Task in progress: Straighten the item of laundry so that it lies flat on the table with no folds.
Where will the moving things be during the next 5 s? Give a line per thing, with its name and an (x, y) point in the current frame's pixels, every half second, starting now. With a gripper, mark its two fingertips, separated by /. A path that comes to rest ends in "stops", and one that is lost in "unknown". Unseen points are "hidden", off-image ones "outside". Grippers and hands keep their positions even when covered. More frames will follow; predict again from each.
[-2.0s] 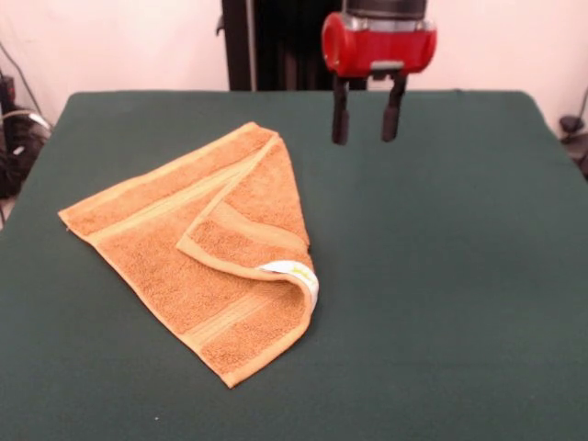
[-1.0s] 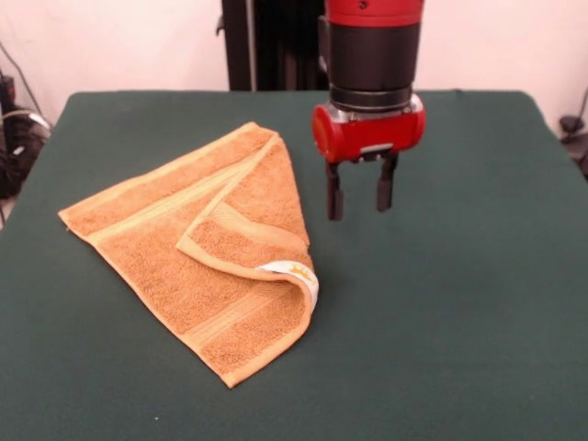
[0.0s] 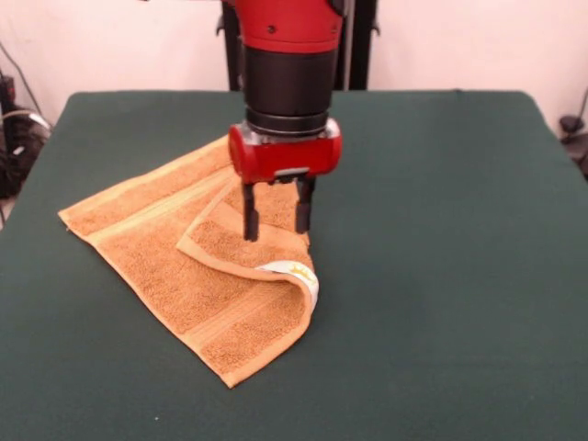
gripper: (302, 232)/(266, 237) (266, 236)/(228, 241) (262, 243)/(227, 251) (256, 251)/(224, 260) (239, 255)/(207, 263) (222, 255)/(190, 262) (219, 255)/(187, 262) (218, 255)/(187, 262) (217, 254)/(184, 262) (203, 253)/(203, 253) (203, 253)/(203, 253)

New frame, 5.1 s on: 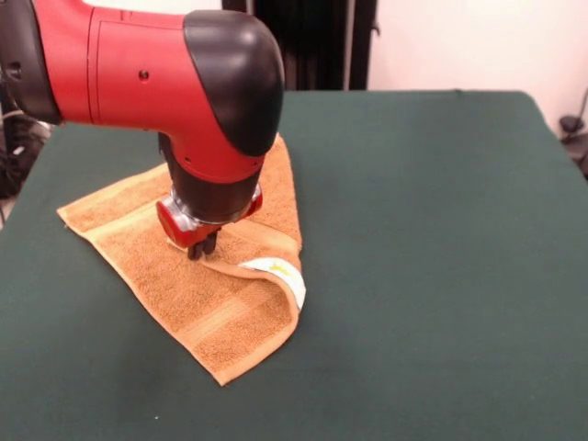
orange towel: (208, 245) (209, 245) (210, 245) (209, 245) (209, 244) (209, 244) (210, 244) (212, 244) (215, 244) (219, 243) (223, 243)
gripper: (203, 253)/(203, 253) (210, 248)/(194, 256) (215, 245)/(185, 260) (210, 248)/(193, 256) (203, 251)/(203, 251) (204, 251)/(204, 251) (207, 250)/(207, 250) (214, 244)/(214, 244) (226, 238)/(226, 238) (277, 231)/(277, 231) (320, 219)/(320, 219)

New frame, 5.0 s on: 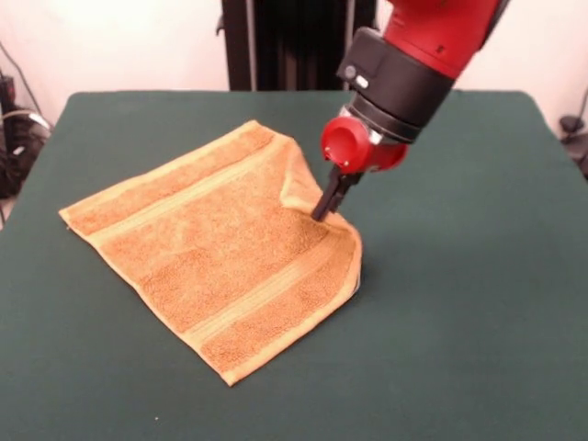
orange towel: (223, 243) (224, 242) (226, 239) (227, 230) (226, 224) (226, 223) (227, 224) (231, 232) (239, 246) (248, 251) (250, 252)
gripper: (320, 219)/(320, 219) (307, 212)/(307, 212) (328, 208)/(328, 208) (363, 201)/(363, 201) (356, 201)/(356, 201) (352, 204)/(352, 204) (354, 206)/(354, 206) (372, 226)/(372, 226) (399, 248)/(399, 248) (410, 255)/(410, 255) (436, 263)/(416, 258)

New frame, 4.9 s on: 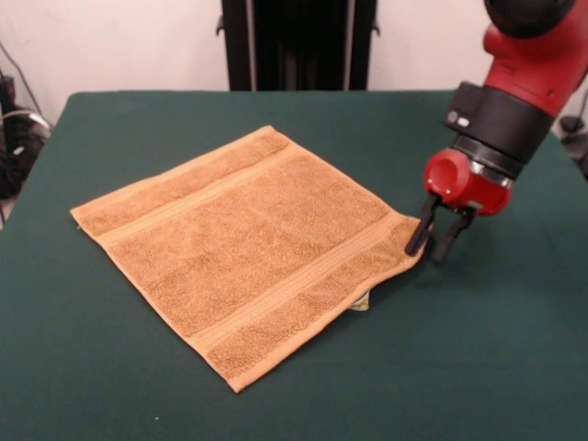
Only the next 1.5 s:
gripper: (429, 261)/(410, 256) (449, 268)/(429, 262) (466, 262)/(444, 256) (465, 226)/(434, 215)

